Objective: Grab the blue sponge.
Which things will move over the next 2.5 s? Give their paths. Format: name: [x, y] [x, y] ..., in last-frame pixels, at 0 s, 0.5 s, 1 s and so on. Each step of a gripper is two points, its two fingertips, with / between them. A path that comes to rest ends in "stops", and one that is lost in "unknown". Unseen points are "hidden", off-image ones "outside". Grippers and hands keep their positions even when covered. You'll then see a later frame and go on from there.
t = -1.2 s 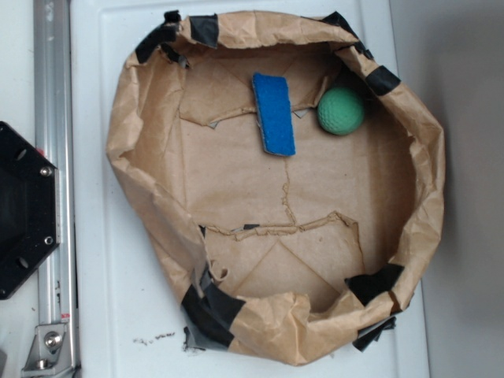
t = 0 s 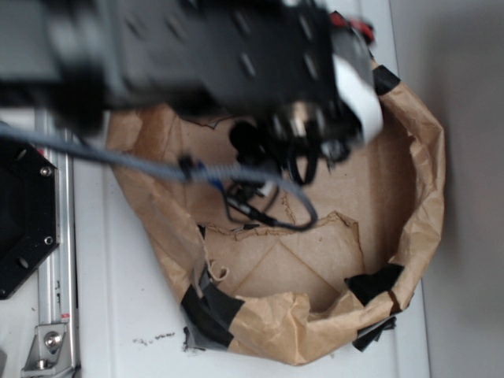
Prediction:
blue sponge: hidden [273, 114] hidden hidden hidden [290, 109]
black robot gripper: [319, 130]/[264, 118] [293, 156]/[238, 144] [282, 138]/[228, 126] [287, 128]/[238, 115] [293, 118]/[247, 104] [298, 108]/[256, 93]

